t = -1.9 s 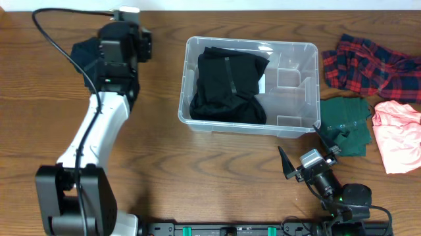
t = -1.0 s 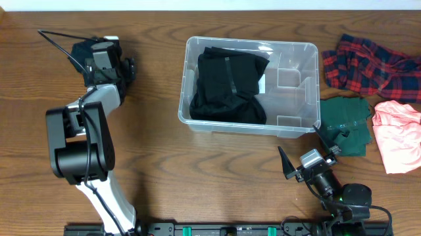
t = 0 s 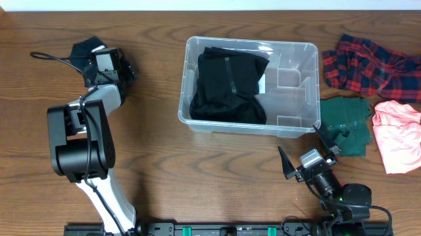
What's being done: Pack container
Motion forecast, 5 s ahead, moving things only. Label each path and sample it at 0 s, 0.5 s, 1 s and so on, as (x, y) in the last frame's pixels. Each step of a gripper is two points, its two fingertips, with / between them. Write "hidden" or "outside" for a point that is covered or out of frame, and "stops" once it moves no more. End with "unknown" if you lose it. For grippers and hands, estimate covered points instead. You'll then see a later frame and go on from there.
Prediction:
folded navy garment: (99, 62) (98, 62) (97, 69) (105, 82) (116, 95) (120, 100) (120, 100) (120, 100) (120, 100) (120, 100) (119, 96)
robot's left gripper: (99, 80)/(122, 69) (103, 82)/(117, 76) (106, 91)/(114, 87) (114, 119)/(129, 113) (114, 121)/(137, 109) (111, 109)/(136, 92) (112, 104)/(134, 85) (116, 110)/(137, 91) (116, 110)/(138, 93) (117, 109)/(133, 97) (125, 103)/(126, 103)

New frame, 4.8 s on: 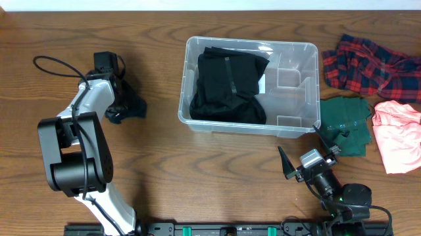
folded navy garment: (118, 98) (119, 94) (141, 52) (241, 54) (252, 70) (264, 87) (271, 97) stops
robot's left gripper: (121, 106)/(129, 100) (125, 107)/(126, 107) (154, 64)/(155, 64) (239, 67)/(241, 68) (270, 89)/(272, 89) (269, 90)/(277, 93) (269, 91)/(288, 98) (242, 82)/(265, 91) (125, 76)/(158, 75) (60, 96)/(93, 84) (56, 98)/(89, 86)

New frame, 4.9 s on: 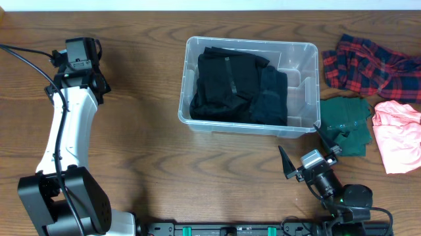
robot's right gripper: (280, 145)/(313, 126) (323, 120)/(365, 120) (321, 96)/(358, 96) (303, 91)/(333, 83) (288, 75)/(316, 71) (273, 79)/(297, 78) (271, 93)/(298, 90) (269, 97)/(296, 93) (263, 95)/(290, 91) (260, 99)/(285, 95) (259, 100)/(282, 97)

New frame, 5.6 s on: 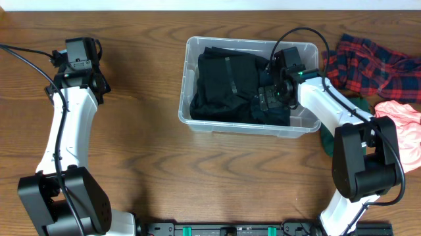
folded green garment: (345, 126) (345, 126) (345, 126) (345, 126) (345, 126) (343, 126) (342, 126) (343, 126) (332, 100) (308, 61) (290, 65)
robot's right gripper: (262, 101)/(287, 97) (265, 96)/(293, 90) (266, 87)/(297, 80) (339, 83)/(373, 97) (348, 112)/(375, 132) (339, 123)/(362, 144) (339, 124)/(359, 142) (341, 128)/(350, 136) (344, 89)/(352, 93) (296, 50)/(303, 51) (287, 62)/(293, 63)

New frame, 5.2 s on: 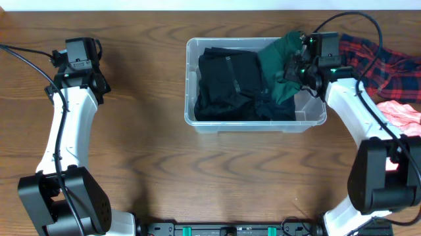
folded green garment: (284, 67) (282, 72) (284, 77) stops
robot's right gripper: (285, 67)/(292, 69) (279, 70)/(302, 75) (293, 56)/(314, 56) (291, 65)/(300, 64) (287, 76)/(297, 75) (344, 66)/(361, 71) (407, 105)/outside (391, 127)/(411, 154) (385, 131)/(401, 157) (386, 133)/(396, 148) (391, 137)/(392, 138)

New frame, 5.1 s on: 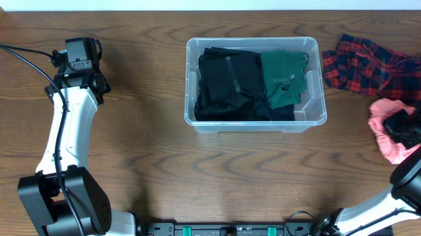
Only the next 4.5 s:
pink garment: (396, 130) (347, 112) (298, 94) (271, 93) (260, 104) (261, 106) (261, 108) (262, 109) stops
robot's right gripper: (386, 135)/(387, 136) (359, 83)/(361, 84) (289, 86)/(291, 87) (270, 104)/(272, 104) (260, 113)/(263, 113) (247, 118)/(272, 113) (242, 99)/(271, 92) (242, 99)/(272, 92) (243, 105)/(270, 99) (243, 116)/(269, 110)

